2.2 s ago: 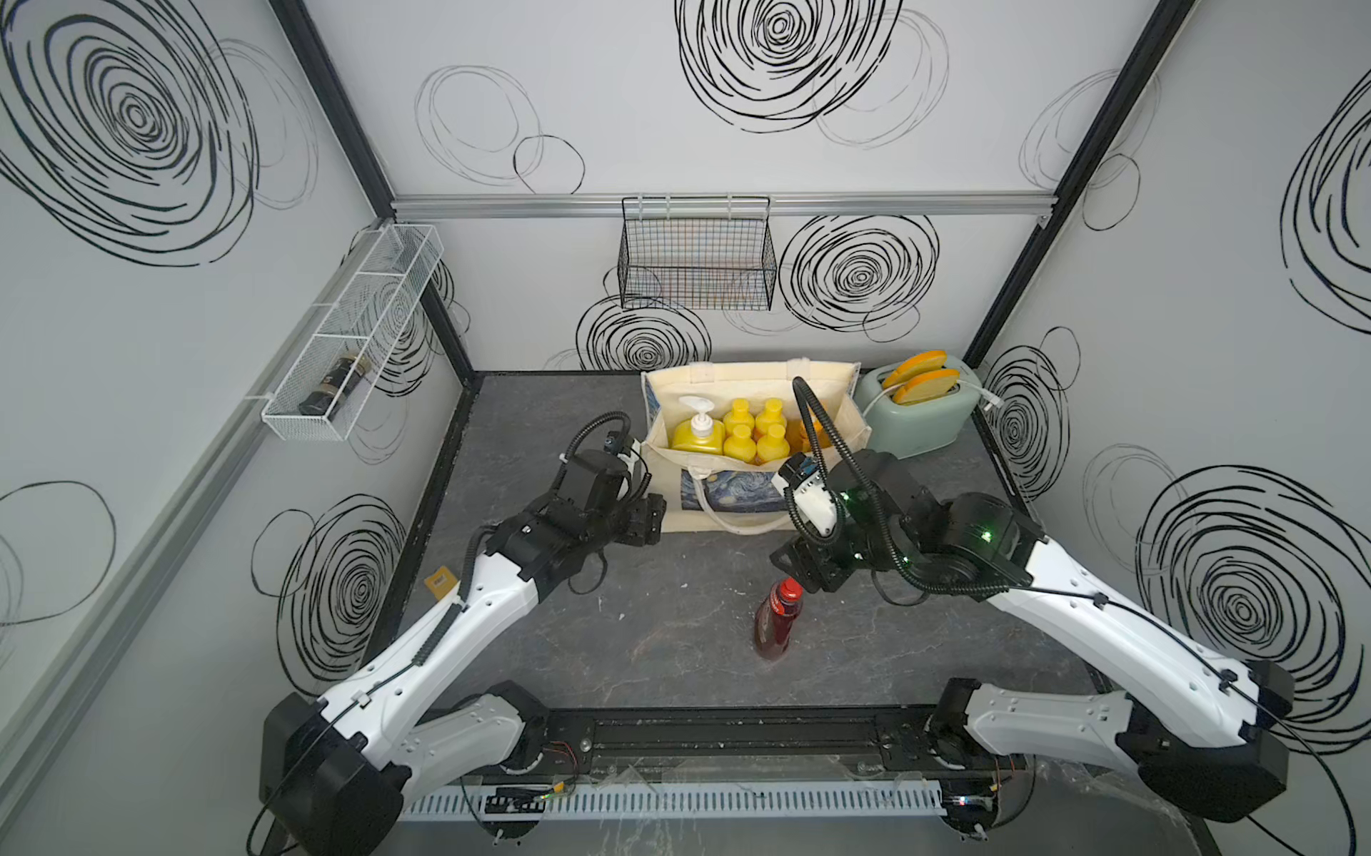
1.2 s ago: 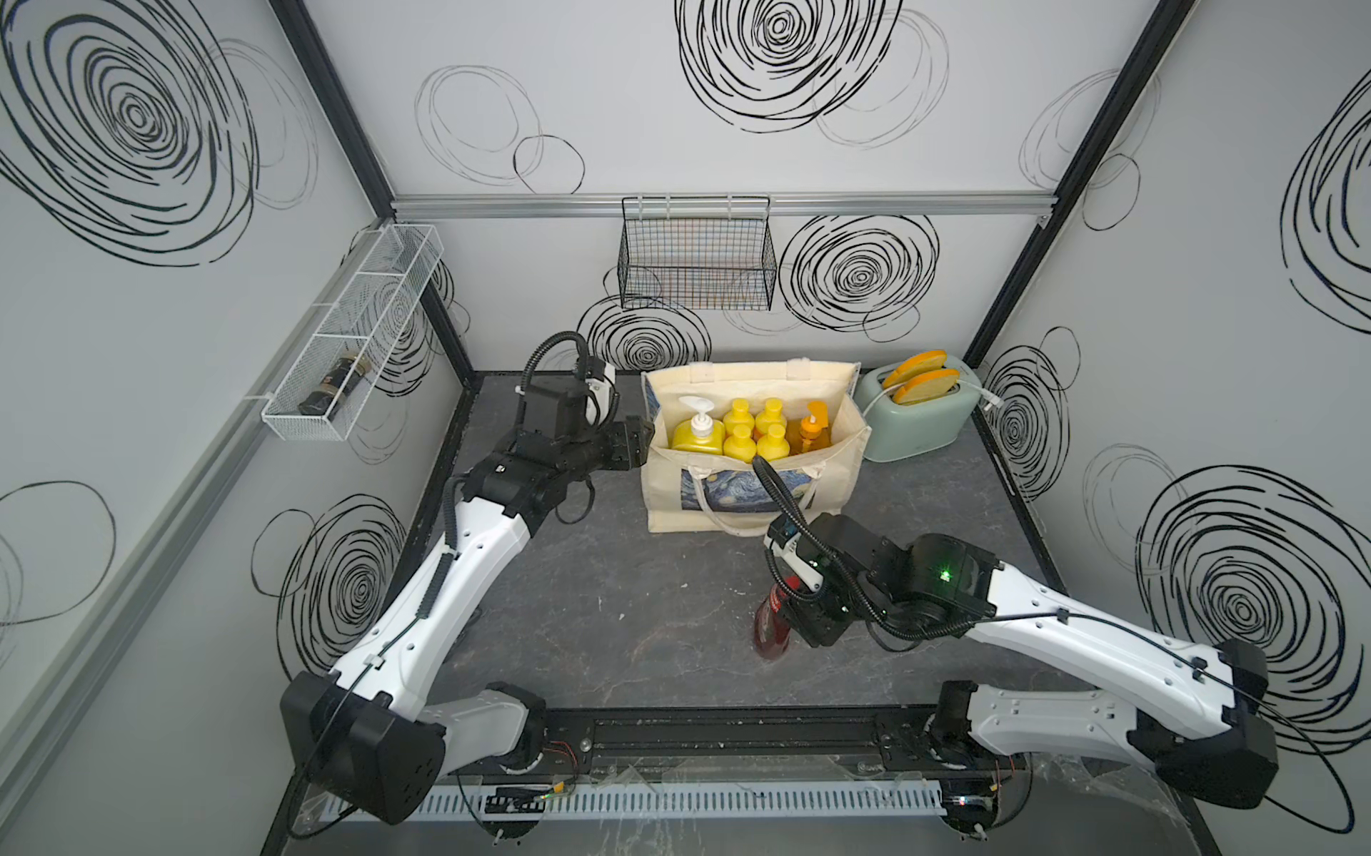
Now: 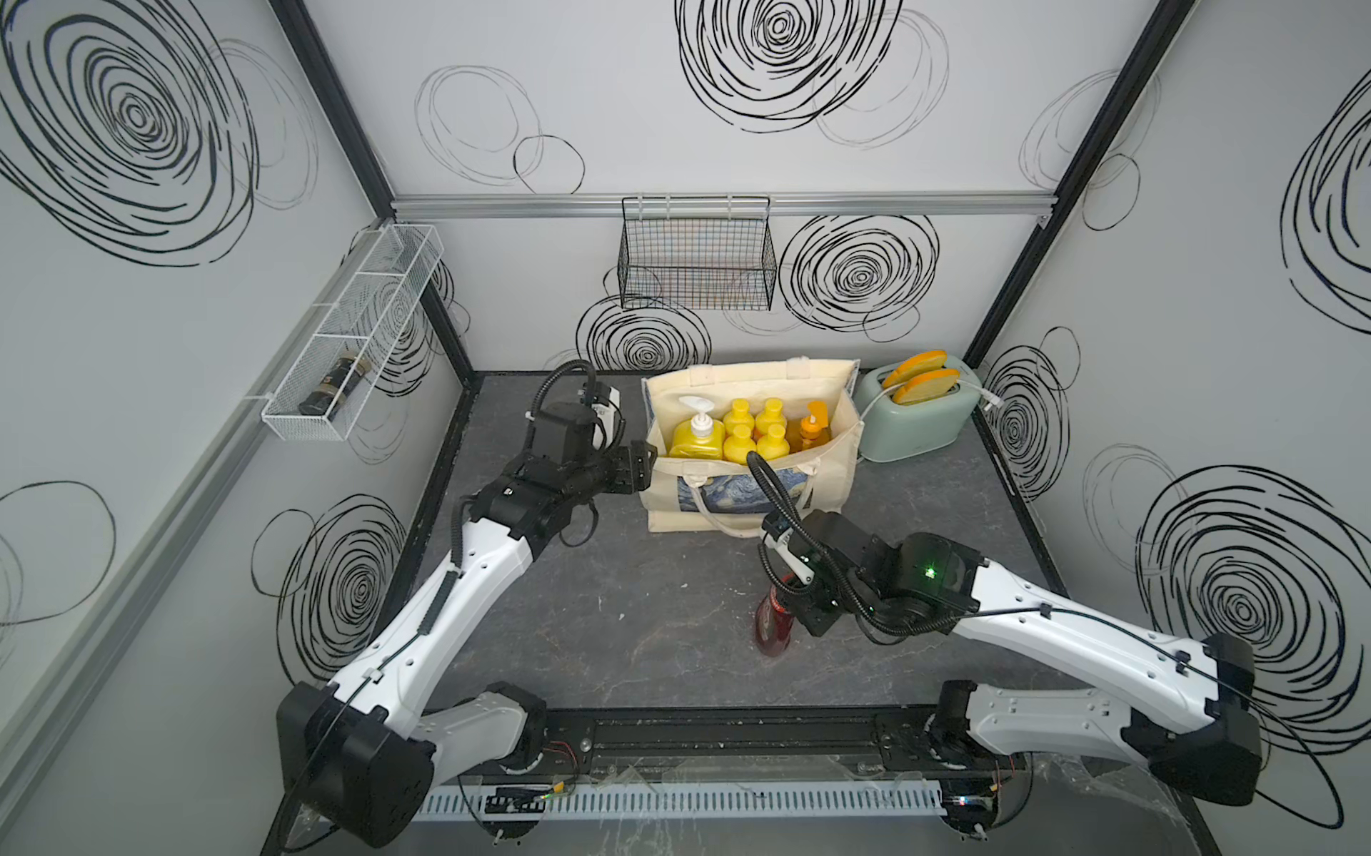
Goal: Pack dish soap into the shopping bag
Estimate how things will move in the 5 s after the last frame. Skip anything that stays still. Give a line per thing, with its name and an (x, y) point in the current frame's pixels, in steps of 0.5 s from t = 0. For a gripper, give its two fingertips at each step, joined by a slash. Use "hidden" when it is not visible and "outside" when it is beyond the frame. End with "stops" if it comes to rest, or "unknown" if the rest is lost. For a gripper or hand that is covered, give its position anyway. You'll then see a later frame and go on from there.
red dish soap bottle: (775, 618) (782, 603) (775, 580) (752, 557) (737, 537) (721, 499) (709, 467) (694, 441) (683, 417) (676, 413) (666, 412)
robot's left gripper: (614, 451)/(655, 452) (609, 454)/(654, 456) (613, 462)/(658, 465) (612, 467)/(656, 471) (613, 469)/(657, 473) (615, 470)/(655, 474) (613, 470)/(657, 475) (604, 468)/(651, 472) (607, 468)/(644, 470) (635, 470)/(647, 470) (643, 461)/(647, 461)
robot's right gripper: (781, 598)/(796, 582) (791, 580)/(806, 566) (786, 560)/(800, 546) (767, 533)/(780, 519) (759, 514)/(772, 498) (740, 477)/(753, 460) (732, 434)/(747, 420) (709, 410)/(723, 396) (697, 384)/(711, 371) (690, 378)/(704, 366) (670, 384)/(685, 372)

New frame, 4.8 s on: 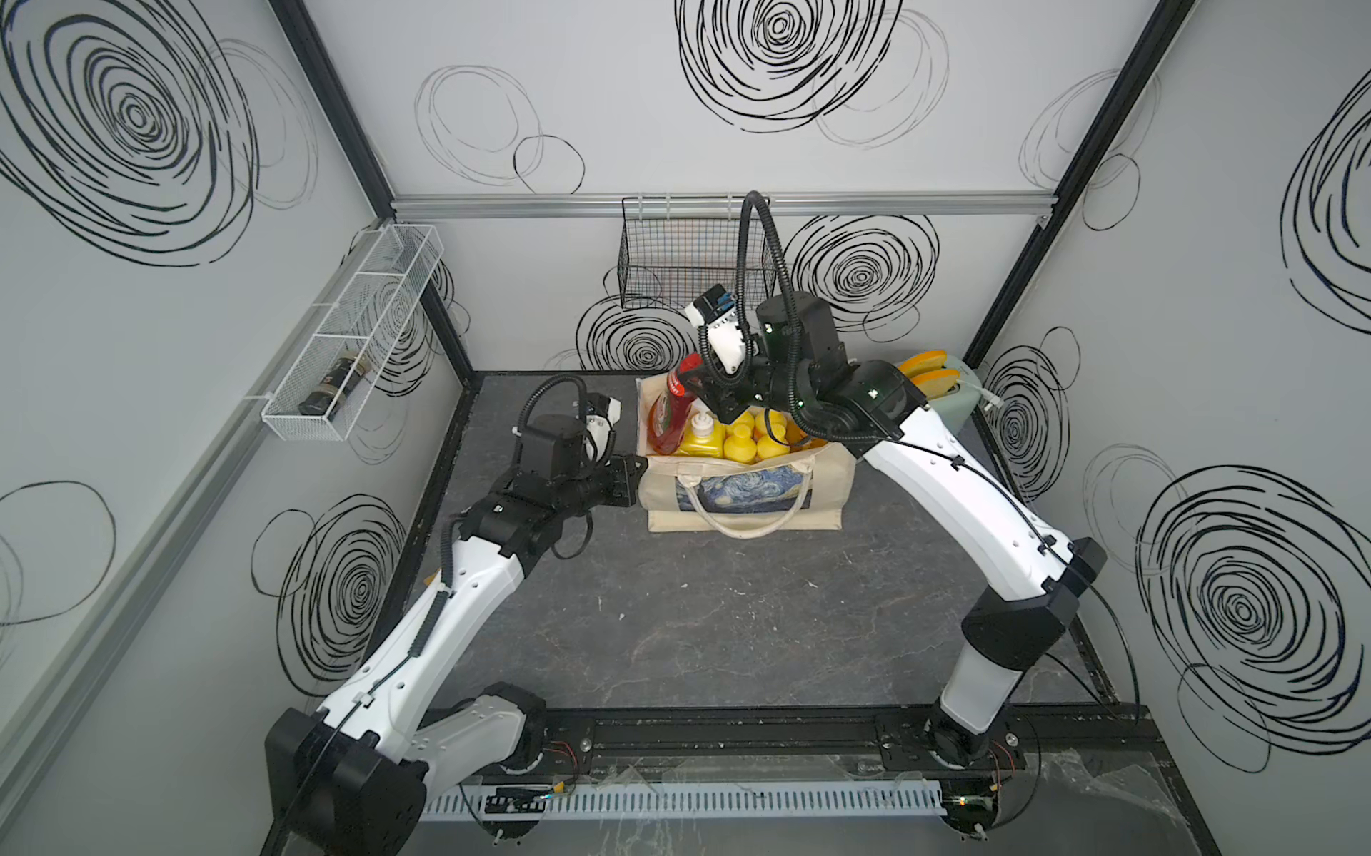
red dish soap bottle: (671, 409) (660, 417) (658, 417) (658, 419) (658, 420) (658, 422) (658, 423) (658, 424) (658, 428) (658, 437) (659, 451)
robot's left gripper: (642, 463)/(646, 463) (640, 460)/(651, 461) (607, 401)/(631, 399) (632, 408)/(649, 405) (644, 391)/(645, 391) (621, 401)/(648, 398) (635, 405)/(647, 405) (649, 404)/(651, 404) stops
robot's right gripper: (680, 378)/(695, 366) (661, 387)/(676, 374) (663, 384)/(678, 373) (659, 393)/(674, 382) (659, 397)/(674, 385) (659, 399)/(674, 387) (659, 400)/(674, 388) (658, 401)/(673, 389) (663, 398)/(678, 386) (658, 413)/(672, 402) (658, 429)/(671, 419)

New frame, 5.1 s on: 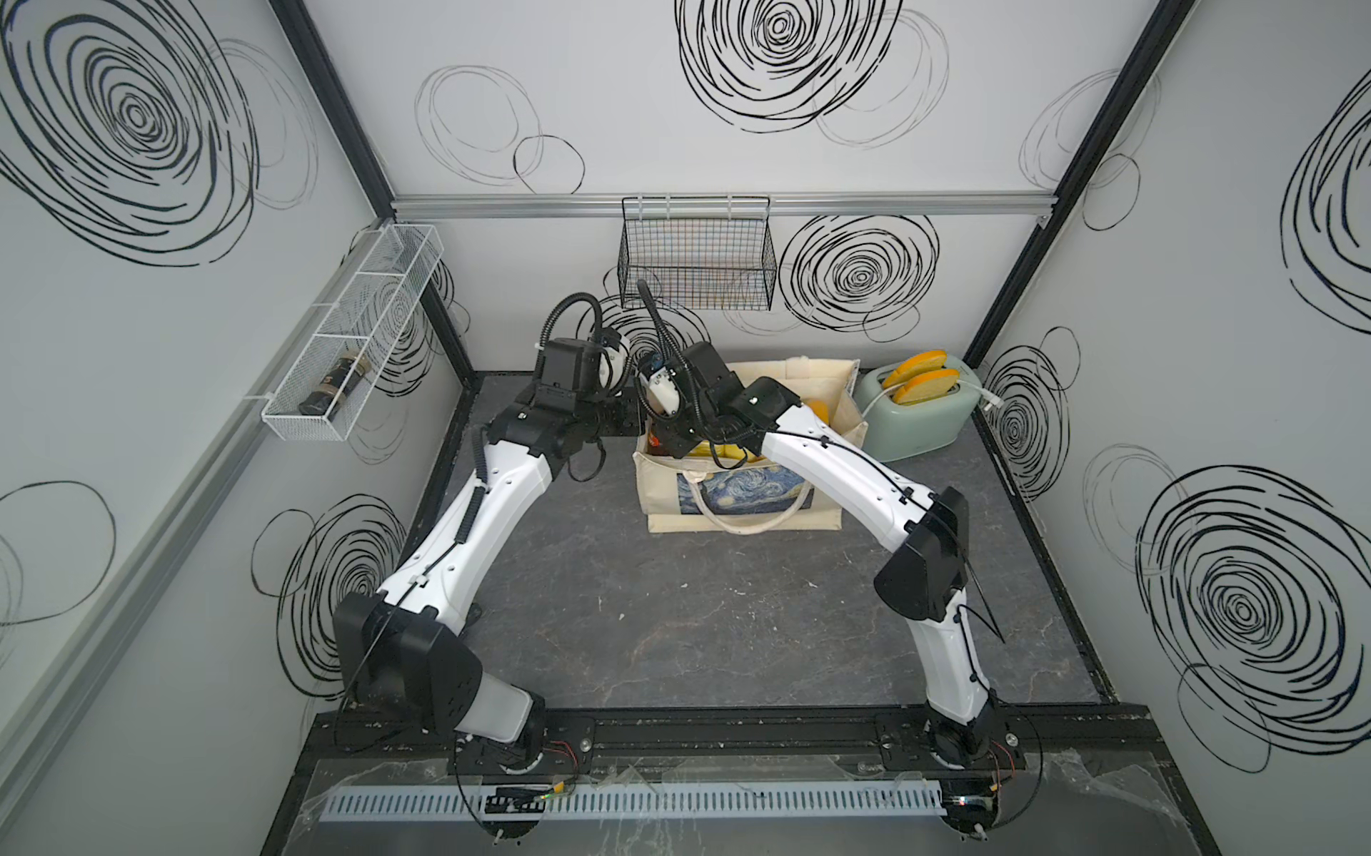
robot's left gripper: (648, 405)/(649, 405) (644, 406)/(649, 406) (618, 409)/(643, 409) (610, 419)/(641, 419) (608, 417)/(651, 417) (615, 424)/(659, 425) (617, 427)/(653, 428) (640, 426)/(645, 426) (645, 423)/(647, 423) (650, 412)/(652, 412) (646, 411)/(651, 411)
robot's right gripper: (658, 430)/(671, 419) (656, 431)/(669, 421) (651, 430)/(669, 417) (674, 372)/(703, 352) (855, 355)/(892, 352) (839, 374)/(867, 371) (831, 391)/(849, 389) (838, 392)/(841, 392) stops

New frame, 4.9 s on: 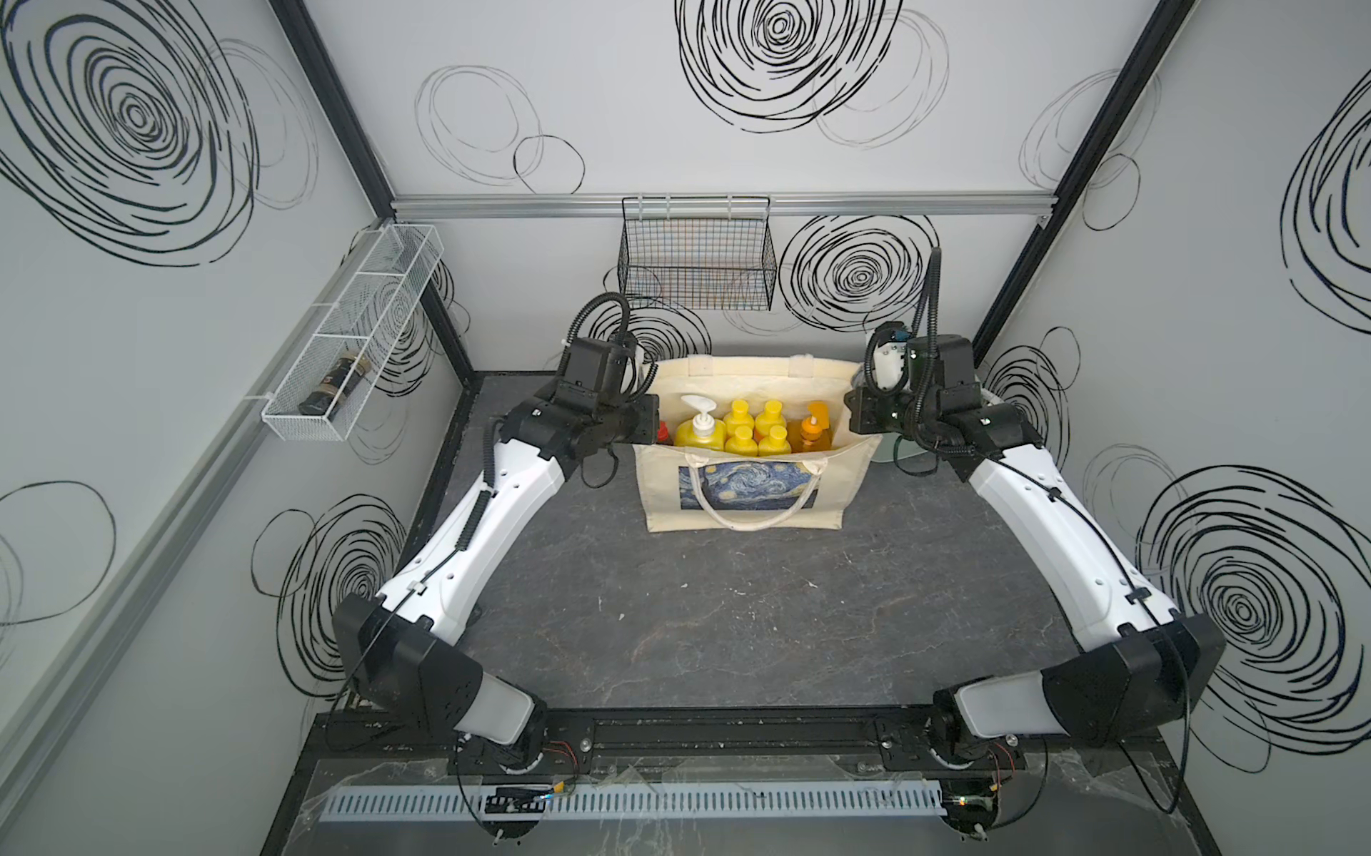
robot's left gripper: (648, 412)/(650, 412) (628, 380)/(658, 382) (630, 438)/(672, 445) (621, 455)/(665, 463) (592, 409)/(647, 411) (610, 406)/(657, 404) (637, 411)/(646, 410) (639, 401)/(640, 401) (637, 403)/(638, 403) (612, 390)/(653, 390) (563, 408)/(623, 407)
robot's right gripper: (844, 398)/(846, 398) (841, 392)/(862, 390) (822, 423)/(859, 417) (825, 457)/(864, 448) (861, 400)/(903, 396) (847, 404)/(883, 401) (852, 410)/(859, 409) (850, 403)/(853, 403) (850, 402)/(852, 402) (845, 386)/(869, 383) (863, 374)/(916, 369)

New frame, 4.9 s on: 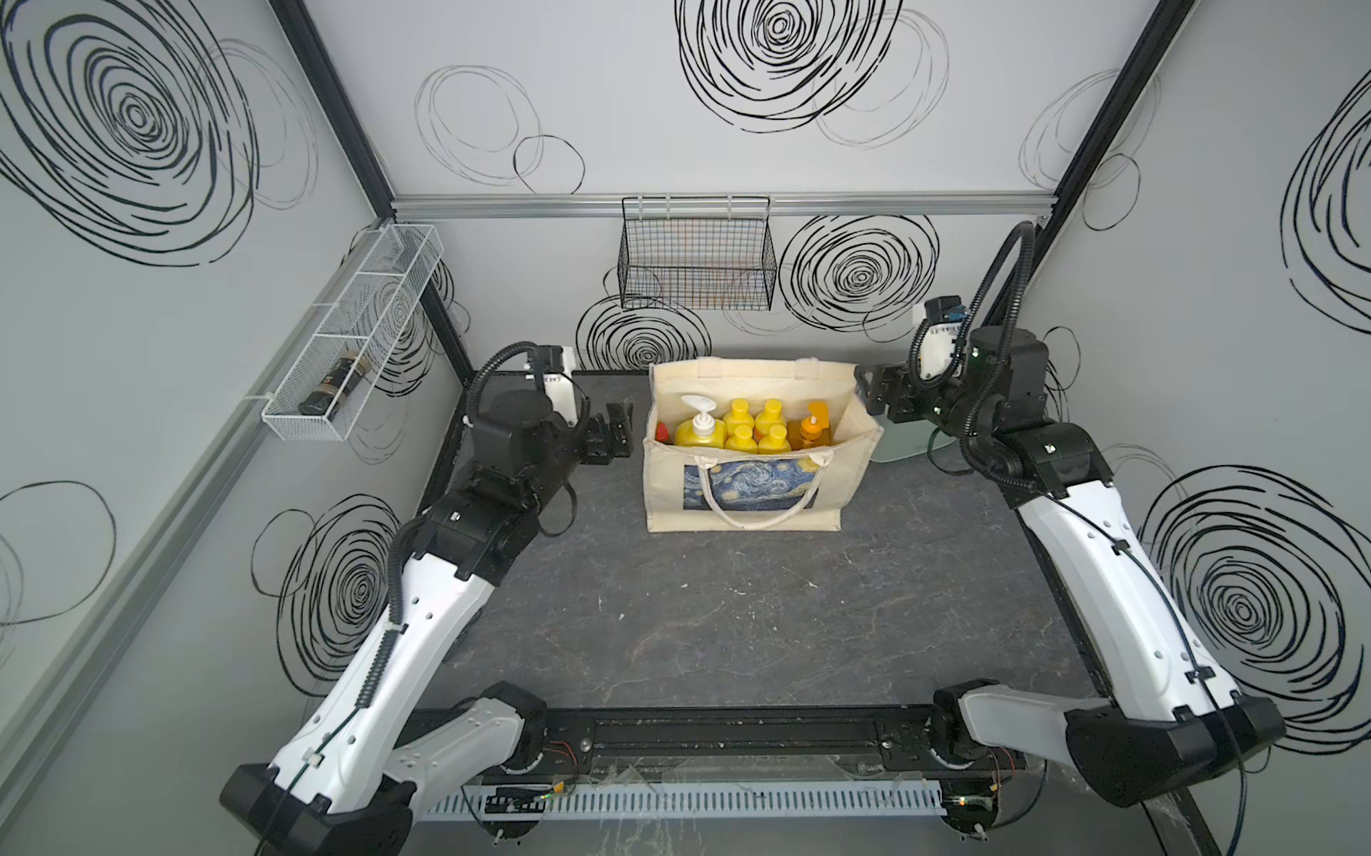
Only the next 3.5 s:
robot's left gripper: (572, 400)/(632, 399) (553, 446)/(610, 447) (560, 488)/(616, 495) (522, 502)/(581, 499) (493, 499)/(547, 489) (528, 508)/(579, 507) (543, 486)/(594, 493) (547, 481)/(597, 487)
robot's right gripper: (857, 370)/(906, 365) (893, 385)/(956, 382) (896, 414)/(958, 413) (898, 479)/(957, 486) (897, 490)/(953, 499) (888, 491)/(940, 494) (885, 499)/(936, 500) (878, 481)/(928, 482)

